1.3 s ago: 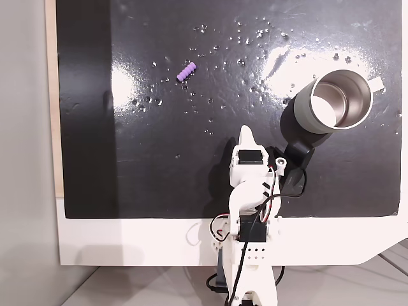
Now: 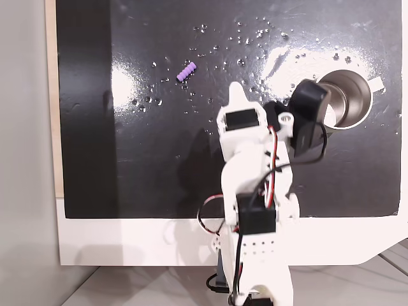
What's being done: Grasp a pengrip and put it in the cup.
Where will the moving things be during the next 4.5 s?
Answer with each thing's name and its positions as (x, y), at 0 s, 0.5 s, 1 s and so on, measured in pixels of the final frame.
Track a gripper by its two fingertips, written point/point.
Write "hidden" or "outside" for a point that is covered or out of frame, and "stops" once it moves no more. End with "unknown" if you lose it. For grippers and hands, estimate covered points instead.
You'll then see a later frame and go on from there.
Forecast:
gripper: (234, 87)/(234, 87) (218, 57)/(214, 32) (204, 68)/(199, 41) (186, 81)/(178, 59) (189, 87)/(181, 69) (195, 84)/(195, 83) (204, 66)/(204, 66) (268, 53)/(268, 53) (328, 88)/(328, 88) (352, 108)/(352, 107)

